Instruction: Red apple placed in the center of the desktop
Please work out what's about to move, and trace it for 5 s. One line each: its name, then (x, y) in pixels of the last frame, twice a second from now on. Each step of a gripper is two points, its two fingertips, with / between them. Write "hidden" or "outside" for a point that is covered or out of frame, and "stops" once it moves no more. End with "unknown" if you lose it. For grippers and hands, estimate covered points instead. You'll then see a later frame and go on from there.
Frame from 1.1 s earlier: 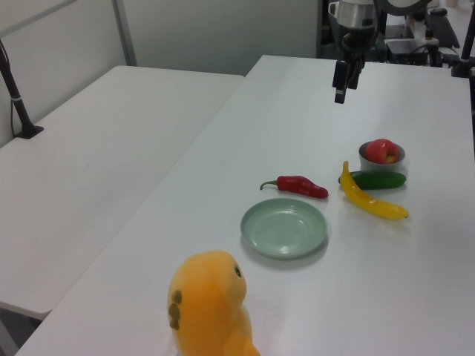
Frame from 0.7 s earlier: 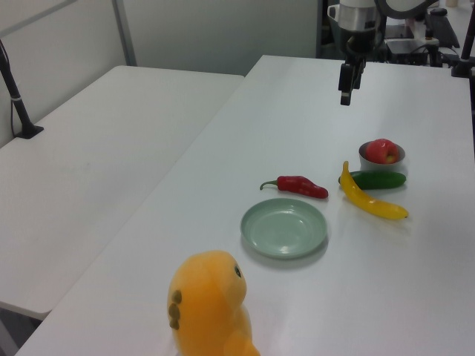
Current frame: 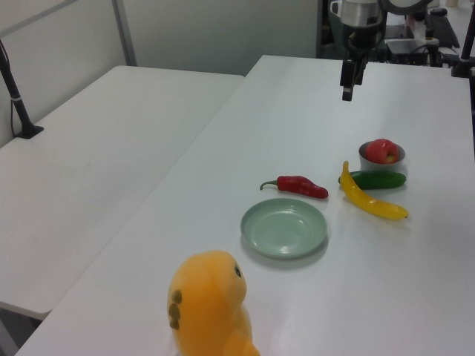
red apple: (381, 153) (381, 153) (381, 153) (381, 153) (381, 153) (381, 153) (377, 152) (374, 142) (354, 122) (332, 124) (317, 135)
gripper: (357, 86)/(348, 101) (363, 83)/(353, 97) (383, 95)/(377, 113) (386, 113)/(387, 132) (384, 129)/(387, 148) (381, 140)/(385, 159) (381, 143)/(385, 158) (379, 134)/(382, 149) (365, 106)/(366, 121) (334, 120)/(331, 134) (326, 128)/(321, 143)

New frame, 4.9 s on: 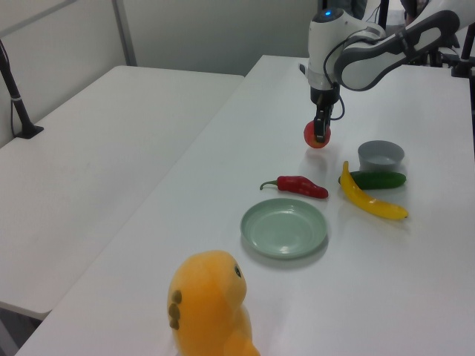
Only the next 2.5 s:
gripper: (326, 128)/(322, 142) (327, 127)/(320, 146) (326, 126)/(319, 145) (329, 106)/(321, 125) (349, 78)/(335, 91) (350, 84)/(338, 98)

